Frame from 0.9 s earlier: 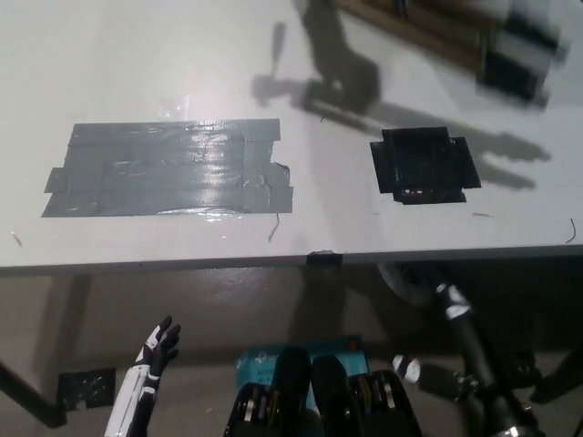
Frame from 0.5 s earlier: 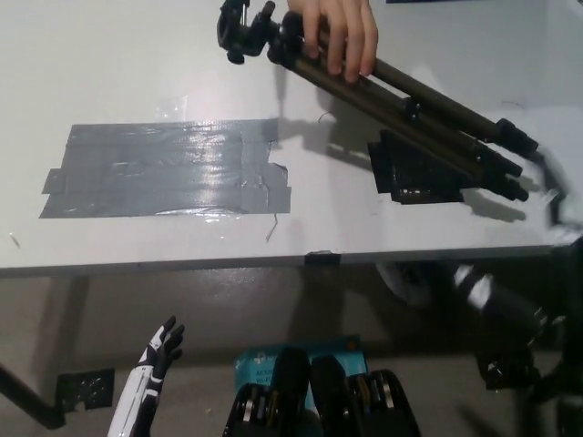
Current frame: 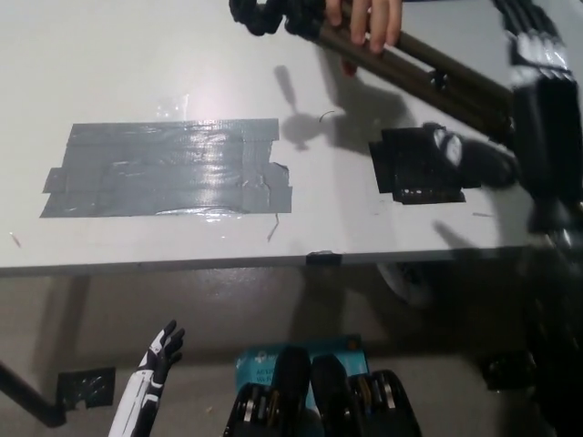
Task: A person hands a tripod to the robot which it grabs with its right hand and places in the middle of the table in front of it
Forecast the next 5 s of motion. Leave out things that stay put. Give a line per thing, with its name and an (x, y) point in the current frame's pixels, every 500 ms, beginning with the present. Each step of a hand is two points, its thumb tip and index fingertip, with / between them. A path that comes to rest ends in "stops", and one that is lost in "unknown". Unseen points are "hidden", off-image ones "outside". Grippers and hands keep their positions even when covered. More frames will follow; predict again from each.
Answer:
folded brown and black tripod: (401, 66) (395, 64) (406, 62) (417, 62) (413, 78) (415, 129) (412, 170) (412, 190) (422, 181) (441, 195) (445, 199)
left robot hand: (164, 331)/(174, 320) (164, 326)/(175, 315) (165, 324)/(176, 314) (165, 324)/(176, 314) (166, 322)/(177, 312) (167, 308)/(178, 298) (168, 300)/(179, 289) (169, 299)/(179, 288) (169, 300)/(179, 289) (173, 292)/(185, 281) (175, 285)/(187, 275)
right robot hand: (424, 127)/(494, 0) (385, 130)/(415, 6) (410, 83)/(420, 27) (420, 80)/(442, 11) (421, 97)/(431, 28) (430, 149)/(423, 78) (425, 187)/(408, 104) (427, 205)/(415, 142) (456, 184)/(436, 113) (474, 72)/(525, 21) (470, 65)/(532, 0)
human hand: (350, 73)/(335, 25) (343, 70)/(327, 17) (364, 75)/(356, 25) (373, 65)/(377, 4) outside outside outside outside outside outside outside

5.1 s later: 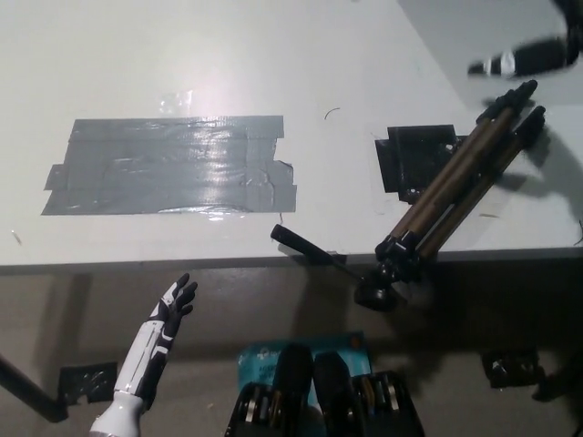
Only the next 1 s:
right robot hand: (468, 70)/(528, 0) (404, 323)/(424, 194) (400, 354)/(453, 226)

